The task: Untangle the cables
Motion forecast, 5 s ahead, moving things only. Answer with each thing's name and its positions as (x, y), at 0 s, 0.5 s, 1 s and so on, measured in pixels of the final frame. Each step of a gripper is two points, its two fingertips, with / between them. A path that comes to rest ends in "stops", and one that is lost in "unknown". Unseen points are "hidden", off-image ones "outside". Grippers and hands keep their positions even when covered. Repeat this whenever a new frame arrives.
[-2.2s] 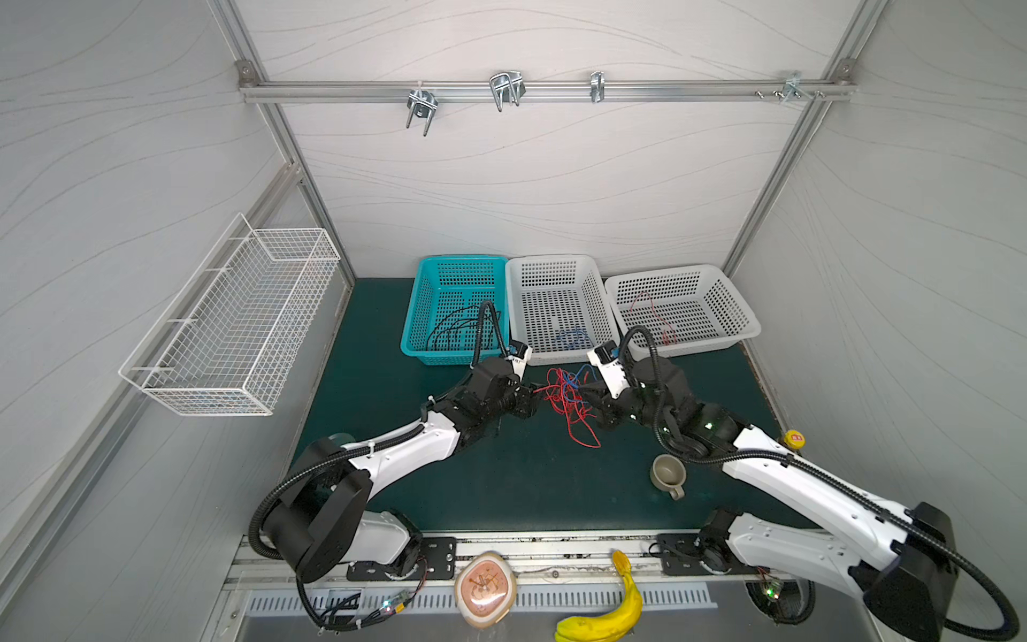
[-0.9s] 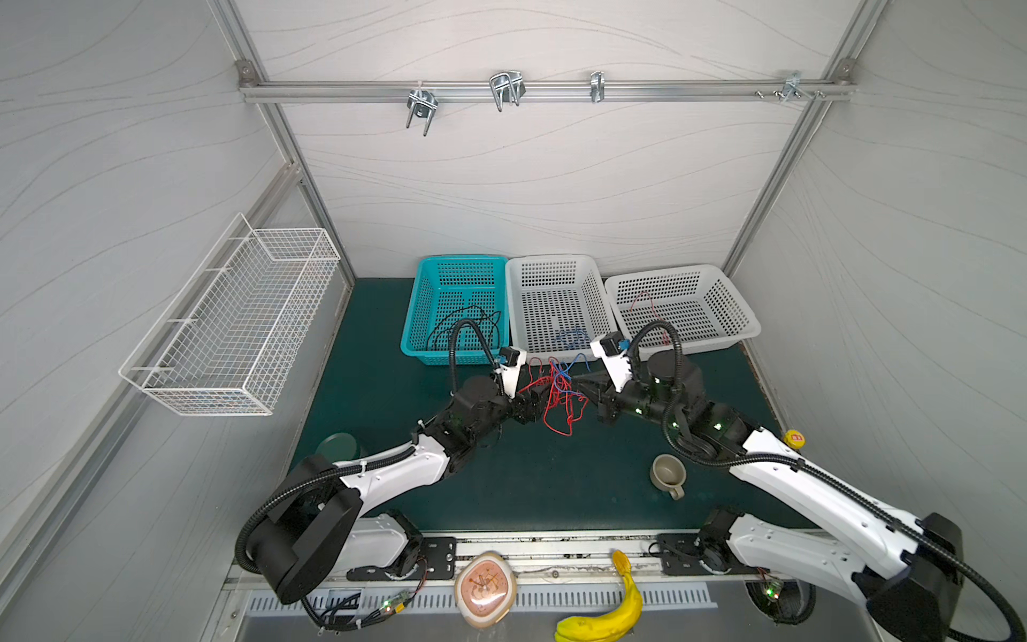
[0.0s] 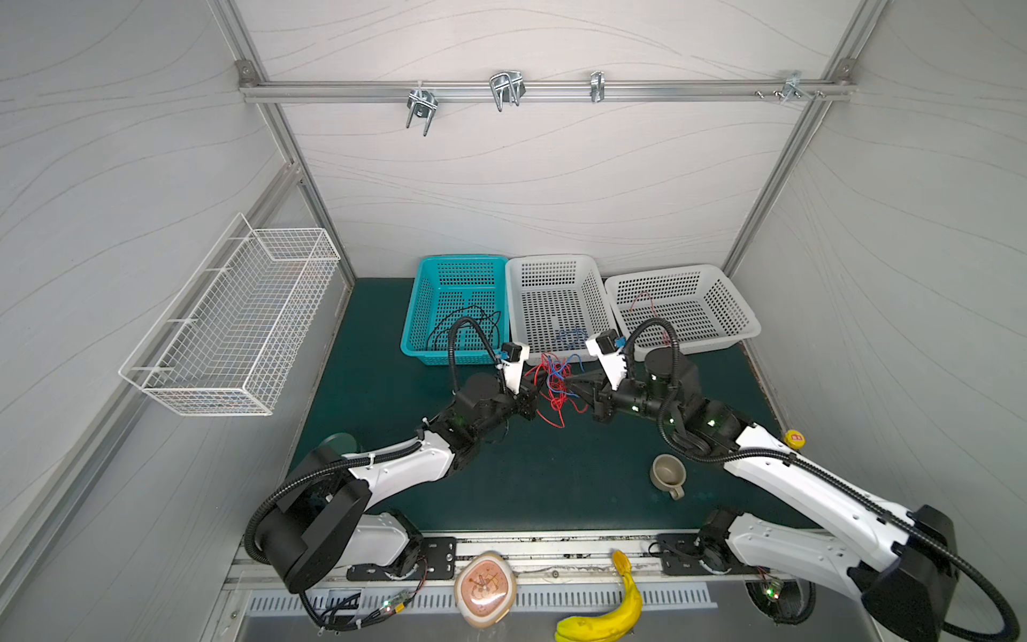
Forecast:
blue cable: (558, 371) (587, 360) (617, 349) (599, 357) (585, 361) (578, 360) (583, 358) (590, 349) (581, 336) (571, 337) (570, 337)
long red cable: (554, 393) (560, 391) (562, 388) (557, 395) (556, 398) (555, 401) (552, 402) (542, 404) stops
left gripper: (541, 382)/(541, 388) (530, 383)/(530, 390) (520, 386)/(521, 394) (543, 380)/(542, 396) (560, 376)/(558, 389) (566, 368)/(565, 375) (563, 359)/(564, 365) (551, 345)/(553, 350) (537, 343)/(539, 348) (533, 355)/(534, 360) (532, 351)/(533, 356)
right gripper: (566, 377)/(566, 384) (594, 365)/(593, 372) (624, 353)/(622, 359) (608, 360)/(606, 366) (595, 363)/(593, 369) (588, 362)/(586, 369) (594, 363)/(593, 370) (600, 359)/(598, 365) (584, 338)/(582, 346) (571, 330)/(571, 340) (574, 354)/(574, 367)

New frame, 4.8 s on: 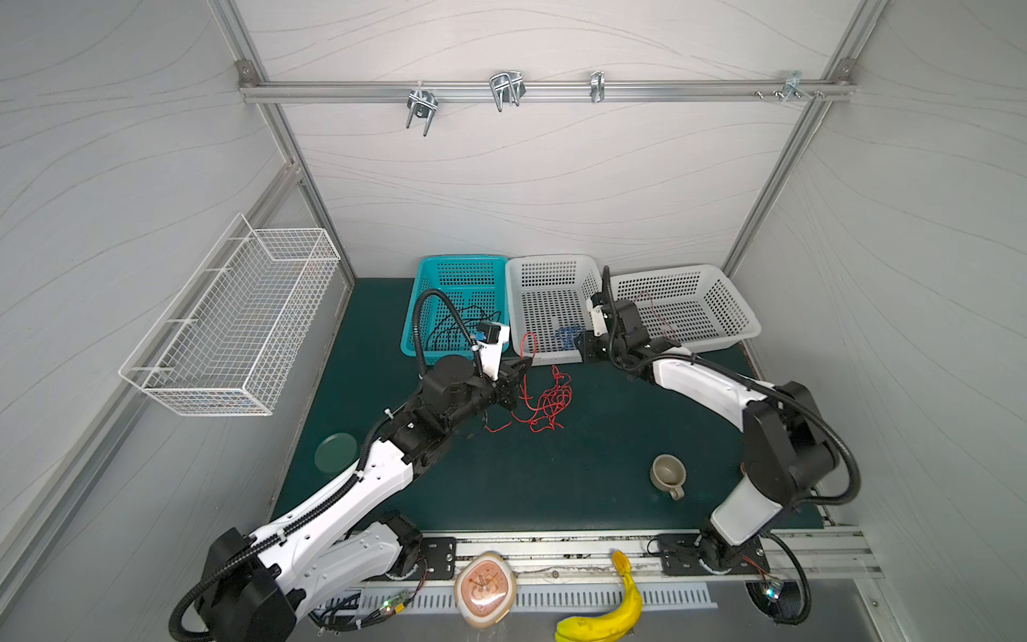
long red cable: (538, 406) (534, 406) (533, 406) (552, 406) (563, 407) (565, 410) (570, 414) (575, 412) (575, 404) stops
short red cable: (544, 379) (544, 374) (542, 363) (555, 367) (567, 365) (576, 357) (586, 347) (589, 344) stops
left gripper: (531, 356)/(533, 361) (533, 340)/(534, 345) (538, 326)/(539, 331) (544, 337)/(545, 344) (554, 353)/(550, 365) (563, 368)/(557, 383) (572, 377)/(566, 393) (576, 382)/(570, 397) (577, 387)/(572, 399) (573, 392)/(570, 400) (579, 403)/(573, 414)
right gripper: (578, 335)/(578, 348) (566, 390)/(568, 404) (558, 388)/(560, 398) (570, 362)/(570, 368) (578, 348)/(578, 352) (586, 340)/(586, 345) (596, 330)/(596, 334) (596, 325)/(596, 330) stops

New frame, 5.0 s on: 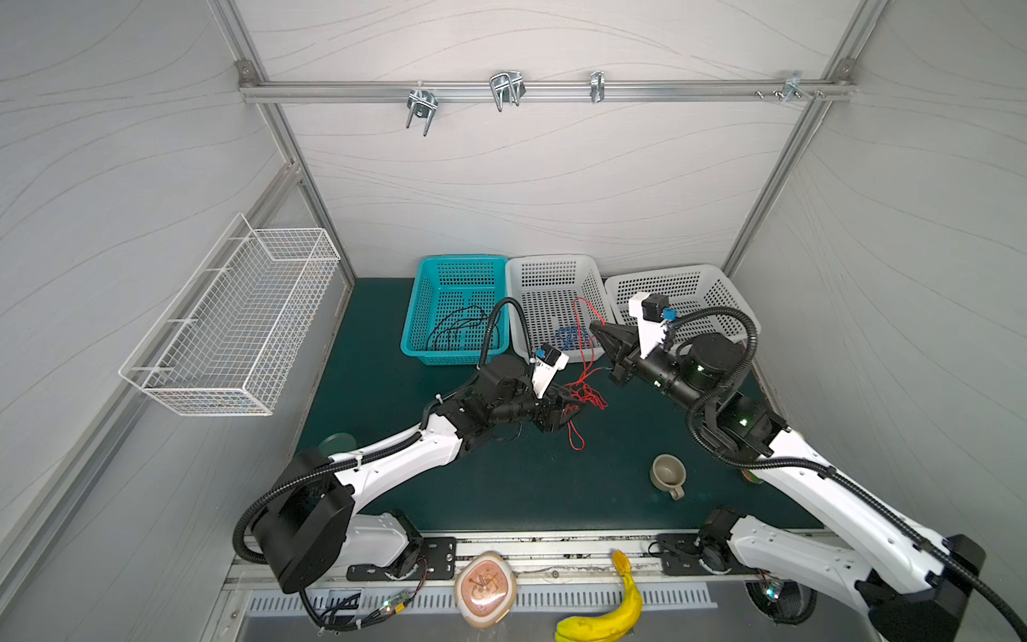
long red cable: (579, 404) (579, 401) (577, 389) (580, 389) (582, 397) (588, 410) (586, 412) (588, 408) (595, 409) (602, 409) (606, 409)
short red cable: (586, 339) (586, 340) (585, 338) (585, 337) (588, 340) (592, 340) (604, 337) (610, 324) (630, 308) (625, 310) (621, 319)
left gripper: (579, 403)/(573, 414) (581, 404)/(575, 416) (580, 396)/(575, 408) (577, 386)/(575, 398) (571, 385)/(571, 394) (566, 394)/(566, 403) (561, 403)/(561, 411) (558, 407)/(558, 415) (558, 406)/(558, 414) (568, 397)/(568, 406) (585, 381)/(583, 393)
right gripper: (591, 323)/(591, 327) (592, 323)/(592, 327) (592, 327)/(592, 332) (592, 329)/(592, 334) (593, 326)/(593, 331) (606, 316)/(604, 320) (631, 299)/(630, 304) (637, 276)/(635, 281) (660, 252)/(657, 257) (654, 261)/(651, 266) (649, 277)/(645, 281)

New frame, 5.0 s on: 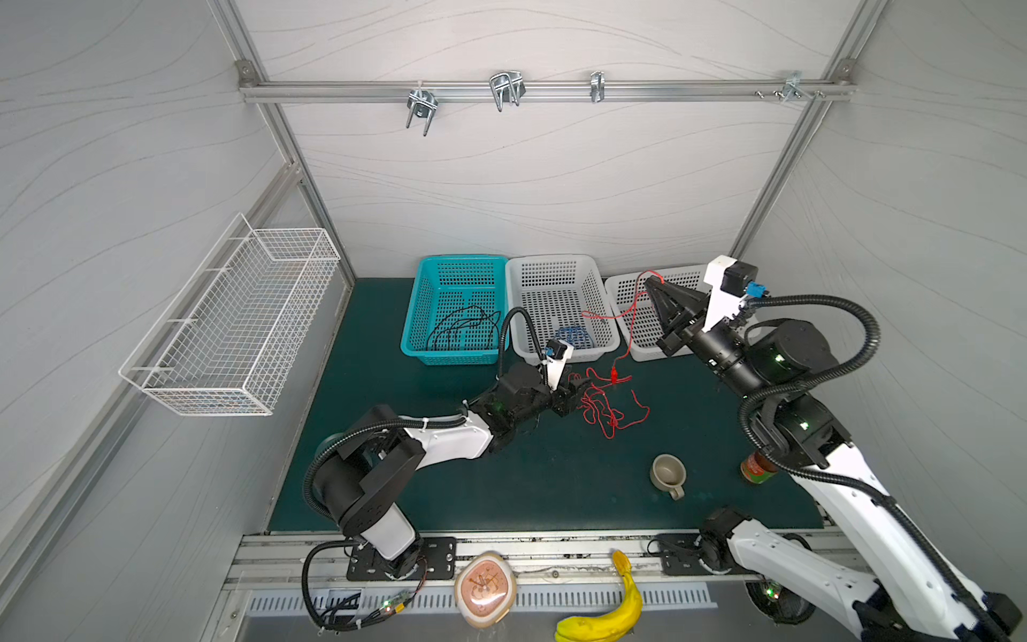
short red cable: (621, 319) (605, 339) (600, 345) (581, 330) (577, 333) (568, 334) (544, 328) (542, 326) stops
left gripper: (586, 380)/(584, 392) (591, 377)/(588, 389) (589, 379)/(586, 390) (575, 388)/(574, 397) (571, 391)/(570, 399) (567, 394)/(567, 402) (565, 395)/(565, 403) (560, 391)/(560, 399) (581, 390)/(579, 401) stops
right gripper: (648, 278)/(645, 282) (612, 298)/(610, 303) (597, 307)/(595, 311) (575, 300)/(575, 305) (564, 306)/(564, 310) (550, 307)/(550, 312) (526, 298)/(526, 303) (530, 292)/(530, 297) stops

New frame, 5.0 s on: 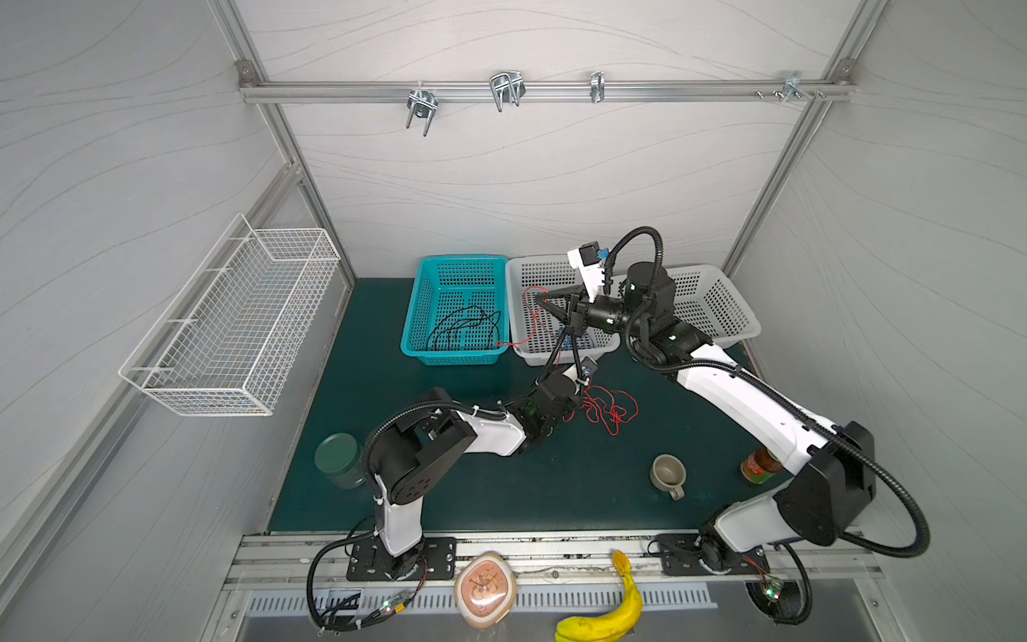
short red cable: (534, 329) (550, 329) (595, 339) (609, 343) (626, 290) (650, 293) (650, 327) stops
left gripper: (584, 385)/(584, 396) (579, 380)/(579, 392) (563, 390)/(563, 398) (553, 392)/(553, 400) (554, 392)/(554, 400) (554, 398)/(554, 406) (554, 401)/(554, 408) (558, 401)/(558, 408) (562, 395)/(562, 401) (571, 368)/(571, 374) (576, 344)/(576, 350)
right gripper: (534, 295)/(534, 300) (552, 299)/(552, 303) (613, 310)/(611, 315) (631, 308)/(629, 313) (643, 251)/(641, 256) (666, 243)/(663, 247) (652, 308)/(650, 316) (648, 319)/(646, 330) (634, 316)/(635, 331) (606, 345)/(609, 361) (598, 373)/(601, 388)

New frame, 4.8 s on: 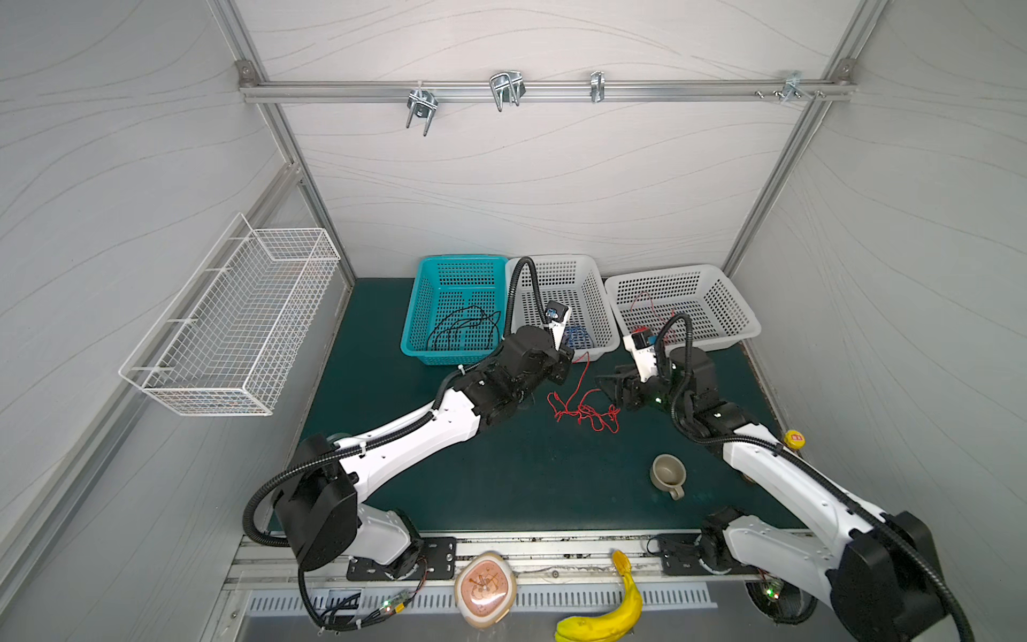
long red cable: (586, 408) (594, 408) (601, 396) (607, 384) (609, 380) (607, 384) (595, 380) (574, 383) (567, 386) (553, 383) (542, 382)
left gripper: (575, 348)/(575, 355) (579, 337)/(578, 343) (571, 345)/(567, 357) (562, 353)/(557, 371) (565, 360)/(557, 380) (578, 363)/(569, 379) (566, 361)/(562, 371) (520, 374)/(520, 381) (483, 385)/(483, 391) (456, 392)/(456, 398) (447, 395)/(447, 402)
right gripper: (600, 377)/(603, 393) (595, 368)/(597, 380) (598, 351)/(599, 361) (600, 334)/(601, 342) (595, 329)/(595, 336) (585, 337)/(585, 344) (599, 339)/(598, 345) (661, 351)/(658, 358) (707, 366)/(704, 373) (725, 371)/(722, 377) (706, 366)/(703, 372)

